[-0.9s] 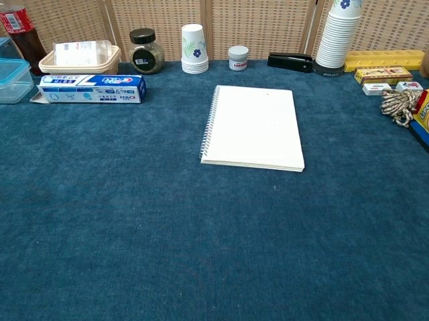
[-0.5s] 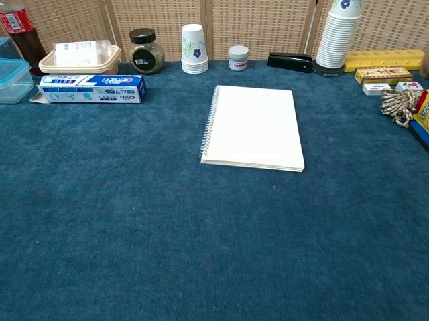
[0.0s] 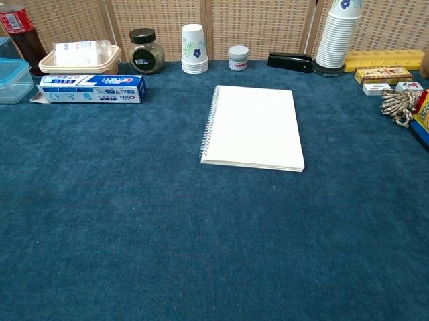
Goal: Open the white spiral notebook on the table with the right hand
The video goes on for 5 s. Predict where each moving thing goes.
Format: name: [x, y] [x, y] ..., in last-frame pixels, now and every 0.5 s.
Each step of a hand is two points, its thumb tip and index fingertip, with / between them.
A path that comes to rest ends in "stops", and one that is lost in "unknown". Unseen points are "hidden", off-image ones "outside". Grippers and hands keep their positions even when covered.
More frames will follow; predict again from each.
white spiral notebook: [253, 127] [253, 127] [253, 127] [253, 127] [253, 126] [253, 126] [248, 124] [238, 120] [234, 114] [230, 113] [223, 112]
silver five-fingered robot hand: outside [339, 168]/[318, 100] [297, 179]/[271, 120] [296, 170]/[272, 112] [303, 168]/[278, 111] [310, 167]/[283, 110] [300, 162]/[272, 105] [280, 146]/[256, 87] [261, 115]/[241, 50] [225, 88]/[206, 17] [192, 89]/[174, 20]

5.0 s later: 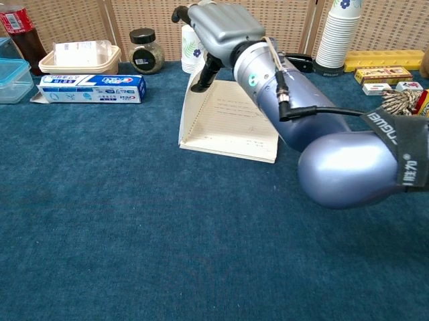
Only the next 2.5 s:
white spiral notebook: [223, 112] [203, 106] [194, 111] stops
silver five-fingered robot hand: [192, 89]/[174, 20] [155, 88]/[131, 17] [158, 100]/[133, 31] [219, 115]/[193, 41] [322, 130]/[300, 50] outside

